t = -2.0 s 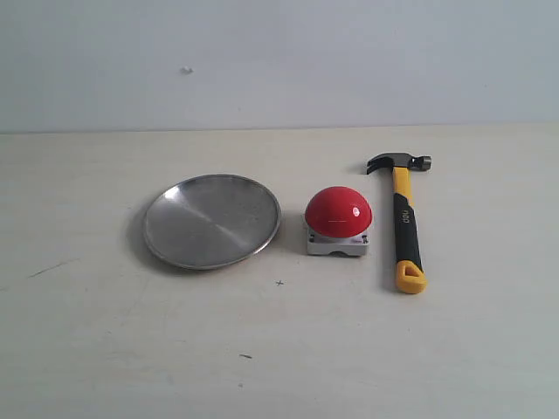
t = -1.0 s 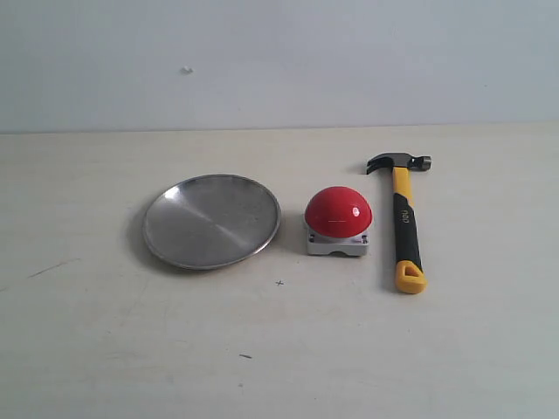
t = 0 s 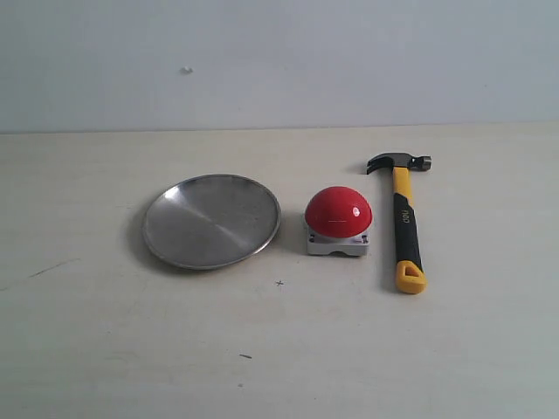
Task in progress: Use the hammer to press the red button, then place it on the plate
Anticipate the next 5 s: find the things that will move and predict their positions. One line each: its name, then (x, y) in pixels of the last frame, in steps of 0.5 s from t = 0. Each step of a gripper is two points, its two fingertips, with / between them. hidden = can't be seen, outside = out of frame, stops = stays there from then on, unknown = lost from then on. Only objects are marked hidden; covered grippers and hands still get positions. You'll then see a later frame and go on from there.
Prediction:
yellow and black claw hammer: (404, 218) (404, 218) (404, 218) (404, 218) (404, 218) (404, 218) (404, 218) (404, 218) (406, 218) (415, 219) (420, 215)
robot's right gripper: outside (450, 94)/(451, 94) (503, 172)/(511, 172) (460, 183)/(500, 180) (402, 175)/(437, 179) (381, 167)/(414, 172) (386, 172)/(419, 177) (383, 177)/(415, 182) (385, 182)/(414, 187) (395, 183)/(414, 184) (387, 182)/(406, 182)

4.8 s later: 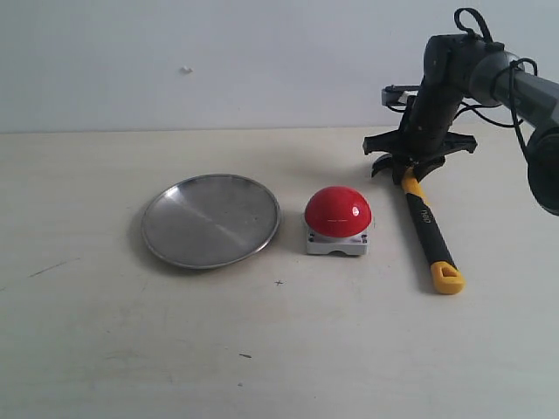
yellow and black claw hammer: (423, 219) (415, 209) (407, 199) (401, 185) (398, 164) (385, 156) (354, 169) (277, 197) (217, 220) stops
robot's right gripper: (396, 183)/(415, 183) (378, 174)/(396, 175) (401, 152)/(419, 156) (391, 116)/(406, 123) (404, 110)/(416, 120) (395, 73)/(404, 87) (378, 105)/(385, 120) (286, 121)/(294, 136) (239, 135)/(248, 149) stops

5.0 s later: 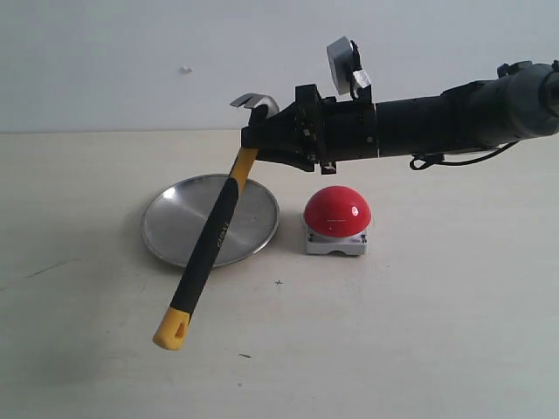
yellow and black claw hammer: (217, 220) (217, 220) (217, 220) (217, 220) (217, 220) (217, 220) (214, 218) (212, 215) (209, 211) (206, 197) (203, 183)
robot's left gripper: outside outside outside (106, 199)/(125, 202) (156, 213)/(197, 225) (187, 237)/(228, 253) (192, 278)/(231, 293) (199, 279)/(225, 288) (204, 280)/(220, 288) (198, 249)/(214, 256) (198, 239)/(214, 246)
robot's right gripper: (238, 136)/(247, 149) (238, 136)/(247, 149) (238, 136)/(247, 149) (238, 136)/(247, 149) (238, 136)/(247, 149) (238, 136)/(247, 149) (238, 136)/(247, 149) (238, 136)/(248, 149) (239, 136)/(249, 149) (238, 120)/(250, 141) (235, 116)/(248, 146)

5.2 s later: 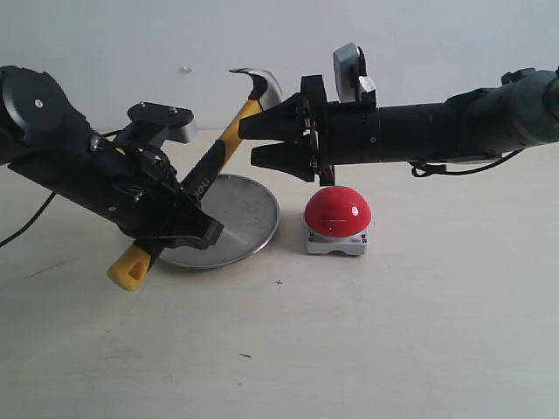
yellow and black claw hammer: (202, 177) (206, 174) (210, 171) (238, 171) (247, 195) (263, 211) (286, 221) (300, 193) (308, 140) (304, 195) (279, 126)
robot's left gripper: (197, 235)/(214, 241) (170, 230)/(187, 236) (177, 214)/(194, 218) (237, 234)/(256, 240) (251, 236)/(269, 243) (204, 276)/(222, 287) (247, 271)/(269, 281) (271, 296)/(293, 306) (291, 212)/(314, 221) (285, 214)/(308, 223) (275, 197)/(297, 205)
robot's right gripper: (235, 127)/(249, 157) (259, 146)/(268, 166) (506, 199)/(507, 199) outside stops

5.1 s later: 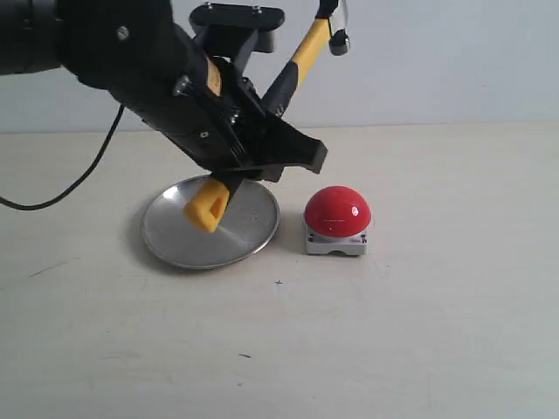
yellow and black claw hammer: (273, 102) (215, 123) (178, 161) (171, 192) (182, 209) (181, 216) (191, 219) (192, 219) (193, 221) (195, 225) (195, 218)
robot's left gripper: (262, 169)/(285, 176) (234, 182)/(250, 178) (205, 210)/(214, 202) (198, 239)/(207, 228) (212, 249)/(222, 239) (207, 252)/(217, 242) (221, 261)/(231, 251) (218, 257)/(228, 246) (218, 257)/(229, 244) (218, 258)/(234, 238) (212, 251)/(229, 230)

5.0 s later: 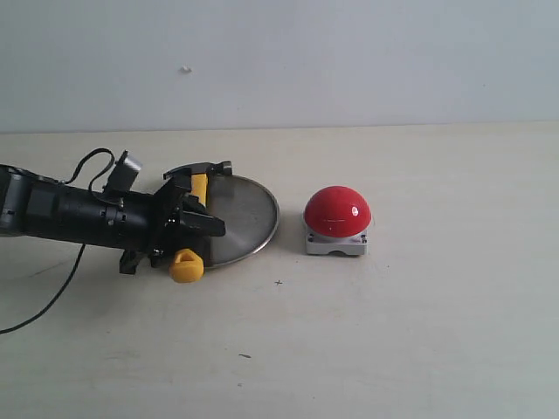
yellow and black claw hammer: (195, 218) (197, 228) (199, 236) stops
robot's left gripper: (212, 251)/(229, 230) (197, 271)/(216, 252) (109, 193)/(110, 192) outside outside outside outside outside outside outside outside

